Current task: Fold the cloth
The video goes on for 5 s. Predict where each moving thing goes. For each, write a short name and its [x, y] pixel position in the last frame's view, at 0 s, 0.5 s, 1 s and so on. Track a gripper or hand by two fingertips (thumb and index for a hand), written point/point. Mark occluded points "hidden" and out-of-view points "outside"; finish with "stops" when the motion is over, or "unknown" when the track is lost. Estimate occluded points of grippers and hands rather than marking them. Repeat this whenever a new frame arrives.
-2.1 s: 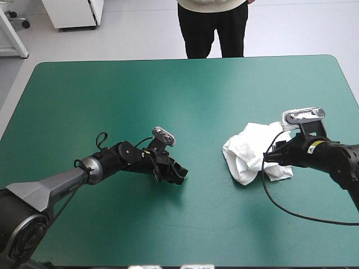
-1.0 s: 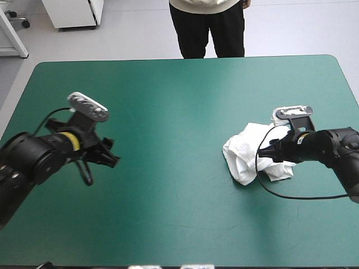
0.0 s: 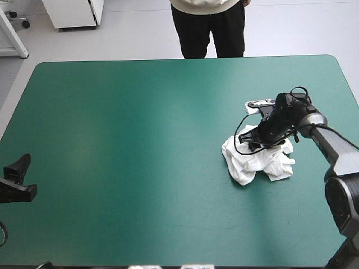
white T-shirt: [257, 153] [239, 154] [175, 184] [165, 186] [165, 186] [165, 186] [165, 185] [168, 183] stops
left gripper: [29, 154]/[0, 149] [29, 154]/[0, 149] [29, 154]/[0, 149] [35, 156]/[2, 151] [90, 173]/[65, 161] [131, 202]/[117, 195] [144, 198]/[132, 191] [148, 195]/[139, 189] [143, 192]/[140, 189] stops
right gripper: [254, 137]/[255, 149] [229, 145]/[231, 149] [171, 174]/[172, 177] [159, 173]/[162, 181] [197, 121]/[210, 138] [246, 113]/[264, 128] [246, 113]/[263, 128] [243, 116]/[260, 132] [232, 133]/[245, 152] [222, 148]/[231, 161] [213, 163]/[217, 170]

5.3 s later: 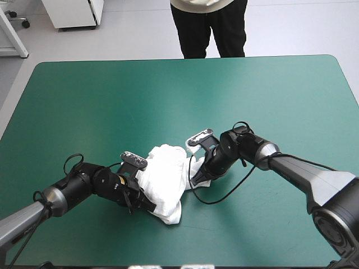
white T-shirt: [169, 182] [178, 151] [185, 85] [177, 109] [184, 152] [193, 141] [196, 133] stops
left gripper: [141, 191]/[139, 189] [122, 146]/[120, 145] [67, 65]/[63, 62] [43, 69]/[39, 66] [94, 126]/[91, 124] [126, 113]/[123, 111] [143, 103]/[129, 101] [142, 104]/[126, 105] [135, 106]/[124, 111] [127, 108]/[122, 117] [129, 112]/[124, 121]
right gripper: [207, 172]/[209, 175] [244, 137]/[246, 140] [311, 66]/[313, 69] [309, 83]/[311, 86] [263, 135]/[265, 137] [260, 121]/[262, 124] [255, 113]/[264, 121] [258, 115]/[271, 128] [269, 118]/[282, 133] [280, 120]/[293, 138] [281, 118]/[294, 136]

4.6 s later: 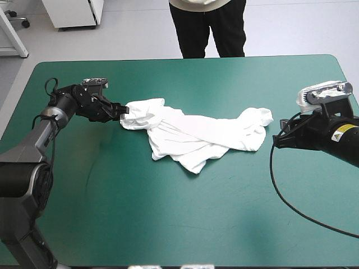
white T-shirt: [196, 133] [196, 133] [196, 133] [196, 133] [194, 134] [191, 115] [188, 96] [185, 92] [182, 143] [186, 160] [188, 153]
left gripper: [126, 109]/[122, 118] [130, 112]/[124, 122] [129, 117]/[127, 120] [128, 118]/[126, 120] [128, 118]/[126, 120] [84, 84]/[82, 83] [40, 49]/[37, 46] [14, 31]/[11, 25] [57, 75]/[54, 71] [96, 101]/[94, 100] [117, 92]/[109, 91]
right gripper: [281, 120]/[294, 138] [281, 118]/[294, 136] [265, 123]/[271, 143] [254, 136]/[255, 151] [246, 140]/[247, 143] [284, 103]/[286, 107] [322, 66]/[324, 70] [343, 48]/[346, 52] [298, 102]/[300, 105] [262, 123]/[264, 126] [254, 104]/[259, 115]

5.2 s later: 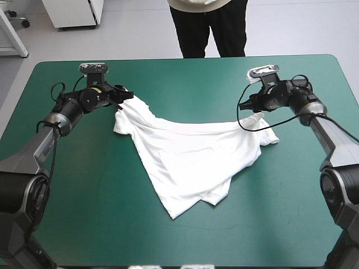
white T-shirt: [189, 150] [189, 150] [189, 150] [189, 150] [189, 150] [189, 149] [189, 149] [190, 148] [188, 141] [165, 111] [143, 81]
left gripper: [124, 88]/[114, 87] [144, 138]/[131, 145] [168, 193]/[156, 208] [176, 205]/[165, 220] [180, 201]/[173, 209] [177, 198]/[174, 201] [177, 198]/[174, 201] [172, 186]/[170, 188] [165, 168]/[163, 170] outside outside
right gripper: [251, 97]/[257, 111] [275, 89]/[283, 107] [298, 87]/[307, 107] [295, 88]/[305, 107] [298, 95]/[307, 115] [284, 112]/[290, 130] [272, 125]/[276, 137] [272, 127]/[274, 134] [273, 122]/[275, 125] outside outside

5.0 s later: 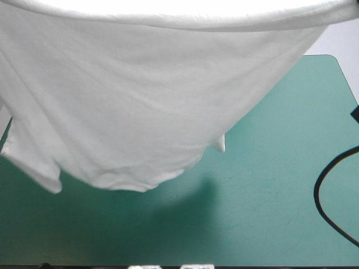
white T-shirt: [143, 81] [162, 70] [180, 60] [170, 76] [177, 101] [179, 129] [174, 148] [175, 159] [176, 165] stops
left gripper: outside outside outside [116, 57]/[113, 55] [121, 110]/[119, 108] [118, 171]/[116, 169] [110, 206]/[108, 204] [113, 212]/[104, 217] [106, 186]/[88, 193] [96, 154]/[78, 157] [101, 150]/[90, 158]
right gripper: outside outside [274, 4]/[276, 7] [265, 44]/[267, 47] [272, 107]/[274, 109] [280, 165]/[282, 168] [281, 197]/[283, 200] [277, 202]/[281, 214] [271, 176]/[282, 196] [266, 150]/[280, 166] [264, 141]/[277, 157]

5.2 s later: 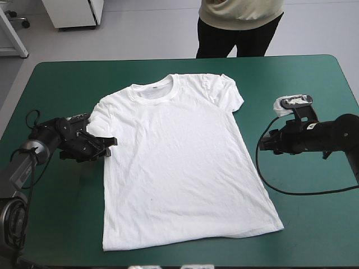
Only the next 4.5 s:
white T-shirt: [176, 165] [176, 165] [176, 165] [176, 165] [177, 162] [177, 160] [175, 134] [172, 106] [176, 150] [171, 159]
left gripper: [103, 148]/[94, 159] [107, 153]/[105, 155] [107, 153]/[105, 155] [107, 153]/[105, 155] [108, 147]/[106, 149] [109, 141]/[106, 143] [86, 97]/[83, 95] [46, 62]/[44, 59] [28, 103]/[25, 100] [43, 112]/[40, 108]
right gripper: [264, 138]/[277, 153] [264, 135]/[278, 150] [238, 119]/[248, 135] [228, 112]/[234, 124] [231, 111]/[234, 119] [233, 111]/[235, 115] [251, 85]/[252, 88] [288, 72]/[290, 76] [320, 112]/[322, 115] [296, 111]/[298, 114]
human hand: outside outside [272, 15]/[274, 19] [287, 21]/[287, 27] outside outside outside outside outside outside

